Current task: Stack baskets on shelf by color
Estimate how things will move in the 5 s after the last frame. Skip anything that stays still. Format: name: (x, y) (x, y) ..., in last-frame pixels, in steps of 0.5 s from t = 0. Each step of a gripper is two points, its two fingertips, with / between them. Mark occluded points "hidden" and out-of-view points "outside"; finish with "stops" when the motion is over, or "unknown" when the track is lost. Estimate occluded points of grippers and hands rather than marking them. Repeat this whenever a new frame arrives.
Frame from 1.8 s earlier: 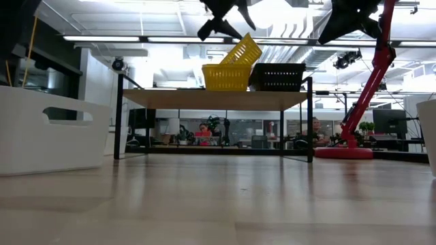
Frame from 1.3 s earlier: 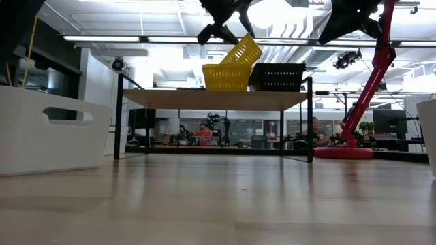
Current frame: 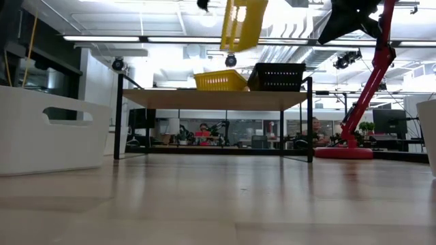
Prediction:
yellow slotted basket: (243, 20) (222, 26) (225, 48) (227, 66) (226, 64) (228, 58) (230, 57) (230, 67) (230, 72) stops
yellow slotted basket: (221, 82) (221, 82) (221, 82) (221, 82) (223, 81) (226, 78) stops
robot's left gripper: outside (221, 7)/(221, 7) (229, 45)/(229, 45) (227, 56)/(227, 56) (229, 54)/(229, 54) (232, 49)/(232, 49) (237, 43)/(237, 43) (240, 18)/(243, 16) outside outside outside
robot's right gripper: (319, 43)/(319, 43) (319, 43)/(319, 43) (319, 43)/(319, 43) (318, 46)/(318, 46) (315, 53)/(315, 53) (317, 54)/(317, 54) (317, 54)/(317, 54) (318, 52)/(318, 52) (326, 26)/(326, 26) (325, 19)/(325, 19) (323, 18)/(323, 18)

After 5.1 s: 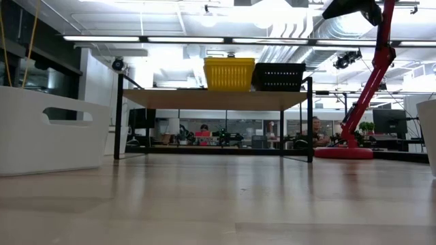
white basket with handles: (429, 136) (429, 136) (429, 136) (429, 136) (429, 136) (429, 136) (429, 136) (429, 136) (409, 100) (377, 39) (357, 2)
robot's right gripper: (323, 18)/(323, 18) (323, 17)/(323, 18) (352, 3)/(356, 27) outside outside outside outside outside outside outside outside

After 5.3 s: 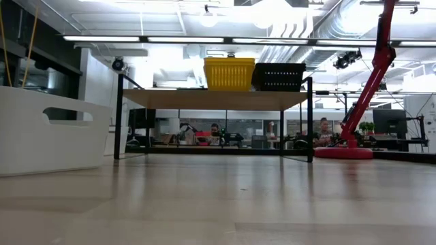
white basket with handles: hidden (181, 4) (173, 39) (171, 49) (170, 60) (172, 68) (176, 75) (176, 75) (176, 75) (174, 73) (172, 71)
robot's left gripper: outside outside outside outside outside outside outside (183, 19)/(184, 10) (182, 49)/(181, 42) (183, 56)/(181, 51) (173, 64)/(170, 58)
robot's right gripper: outside outside (192, 21)/(192, 21) (193, 39)/(193, 39) (195, 43)/(196, 44) (195, 37)/(199, 40) (228, 3)/(229, 11) outside outside outside outside

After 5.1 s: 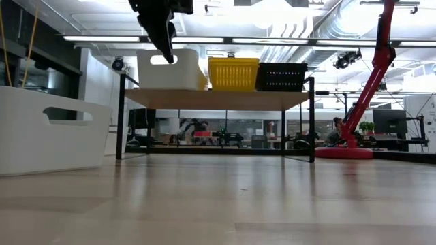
robot's left gripper: (173, 63)/(170, 57) (173, 61)/(170, 53) (188, 51)/(187, 44) outside outside outside outside outside outside outside outside

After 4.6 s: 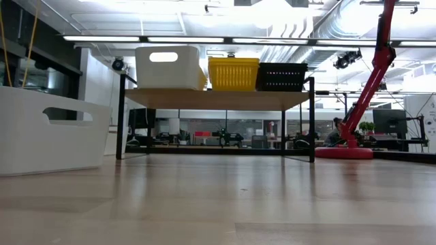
white basket with handles: (87, 138) (87, 138) (87, 138) (87, 138) (87, 138) (87, 138) (87, 138) (100, 97) (135, 38) (171, 10) (185, 3)
robot's left gripper: outside outside (90, 52)/(91, 48) (69, 90)/(65, 89) (89, 113)/(82, 117) (82, 129)/(73, 135) (82, 133)/(81, 133) (115, 92)/(115, 92) (144, 22)/(144, 22) outside outside

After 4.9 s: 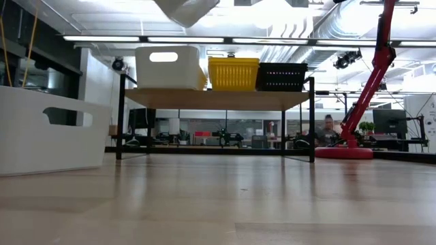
white basket with handles: (186, 1) (183, 10) (181, 17) (179, 20) (175, 22) (172, 25) (171, 31) (170, 39) (168, 45) stops
robot's left gripper: outside outside outside outside (170, 4)/(170, 4) (174, 6)/(174, 6) (176, 11)/(176, 11) (177, 17)/(177, 17) (178, 19)/(175, 17) outside (194, 18)/(202, 9)

